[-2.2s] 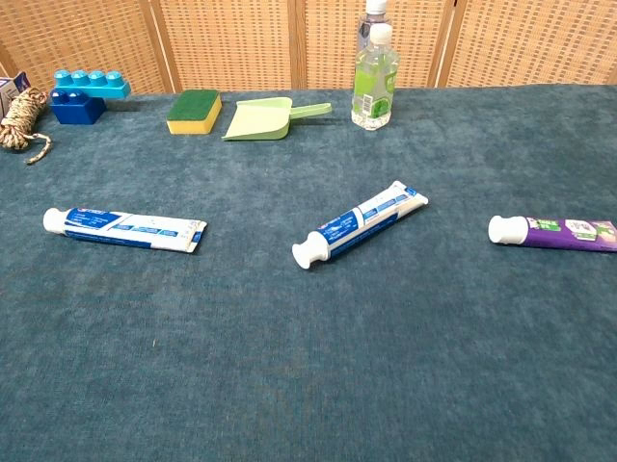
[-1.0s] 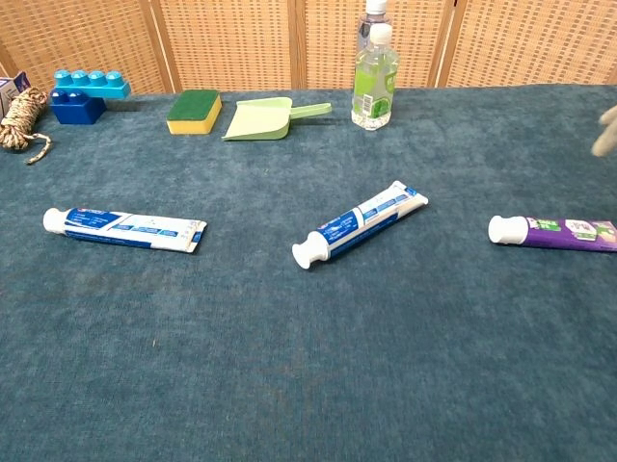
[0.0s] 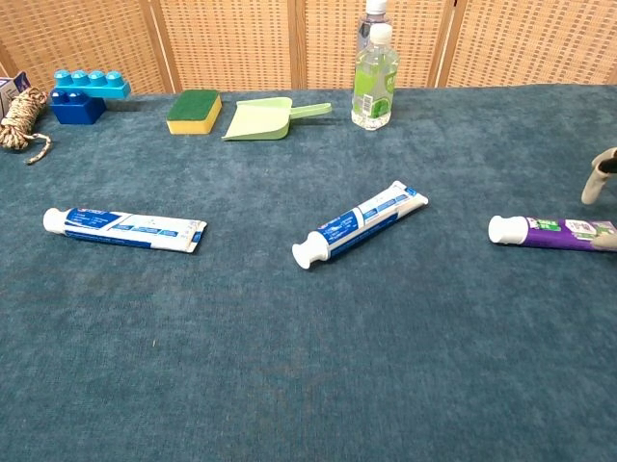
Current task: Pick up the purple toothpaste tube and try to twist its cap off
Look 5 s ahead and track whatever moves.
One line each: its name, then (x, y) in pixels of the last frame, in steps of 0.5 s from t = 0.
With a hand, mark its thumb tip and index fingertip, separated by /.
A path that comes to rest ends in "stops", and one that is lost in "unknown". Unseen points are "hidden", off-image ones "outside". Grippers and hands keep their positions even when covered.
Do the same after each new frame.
purple toothpaste tube: (559, 234) (559, 234) (548, 233) (535, 225) (536, 215) (550, 207) (559, 177) (561, 143) (559, 125) (555, 128) (531, 128)
left robot hand: outside outside outside outside outside outside outside outside (75, 78)/(140, 12) (127, 85)/(196, 7) (201, 107)/(280, 26)
right robot hand: (594, 243)/(587, 201) (583, 253)/(577, 216) (569, 249)/(565, 218) (551, 239)/(549, 211) (542, 231)/(544, 201) (557, 220)/(563, 192) (571, 186)/(578, 172) (580, 149)/(581, 161) (595, 132)/(581, 156) (598, 135)/(579, 159) (570, 134)/(553, 156)

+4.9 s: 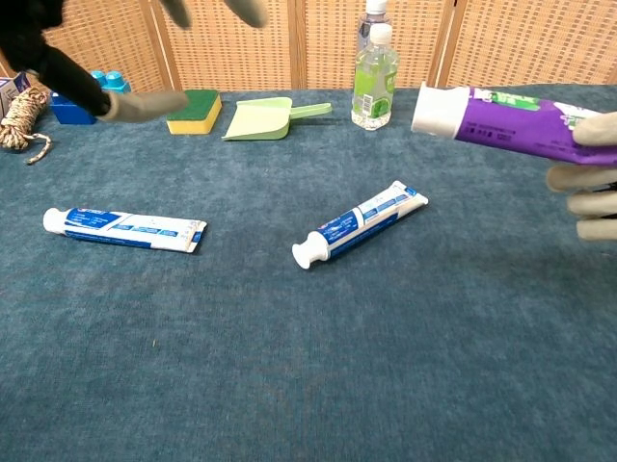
purple toothpaste tube: (537, 128) (509, 128) (487, 131) (455, 135) (435, 133) (422, 128) (428, 120) (436, 105) (449, 95) (456, 90) (457, 89)
left robot hand: (184, 100)/(259, 22) (259, 129)/(348, 39) (291, 133)/(378, 45) (286, 133)/(369, 56) (287, 135)/(366, 66) (293, 133)/(365, 76) (296, 121)/(357, 71) (290, 107)/(354, 55) (285, 88)/(346, 33) (285, 82)/(349, 22) (290, 85)/(362, 19)
right robot hand: (577, 134)/(561, 156) (545, 134)/(525, 157) (523, 135)/(503, 161) (486, 138)/(471, 167) (464, 135)/(451, 166) (453, 128)/(439, 161) (461, 120)/(442, 157) (470, 99)/(448, 144) (484, 90)/(455, 146) (493, 87)/(459, 149) (495, 87)/(458, 153)

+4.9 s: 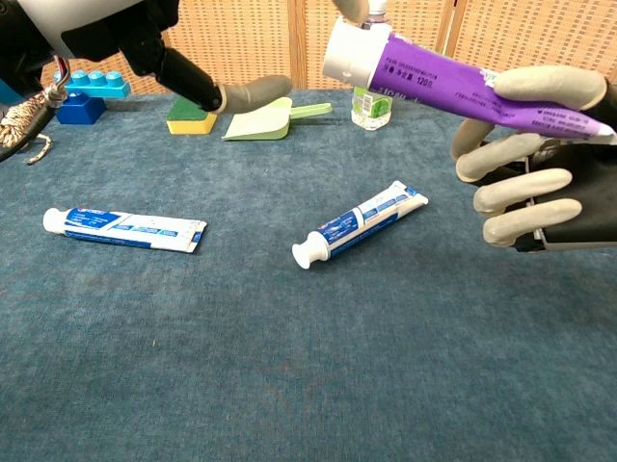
purple toothpaste tube: (459, 87) (449, 96) (450, 94) (472, 70) (509, 13) (504, 90) (501, 146) (501, 170) (504, 183) (501, 283) (501, 283)
left robot hand: (288, 84)/(359, 18) (297, 90)/(374, 20) (302, 84)/(357, 38) (287, 71)/(320, 35) (273, 79)/(310, 49) (157, 3)/(193, 0) outside outside outside outside outside
right robot hand: (497, 86)/(460, 151) (486, 93)/(450, 159) (487, 89)/(451, 157) (505, 64)/(467, 131) (538, 6)/(485, 92) (531, 84)/(504, 137) (520, 144)/(518, 159) (506, 173)/(519, 157) (516, 190)/(520, 153) (524, 172)/(503, 141) (552, 108)/(536, 90)

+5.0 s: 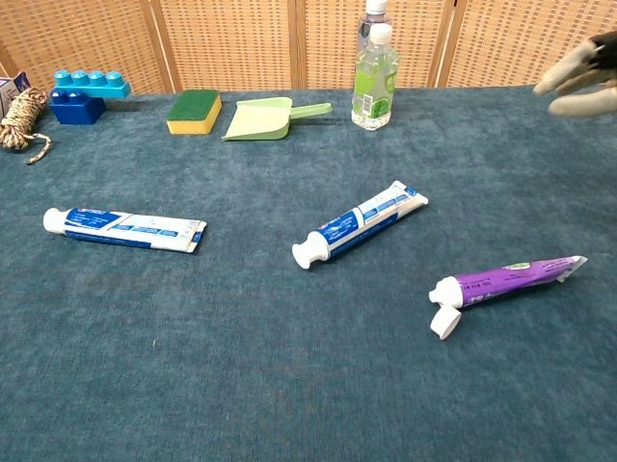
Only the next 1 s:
right robot hand: (552, 108)/(536, 90) (614, 115)/(603, 89) outside

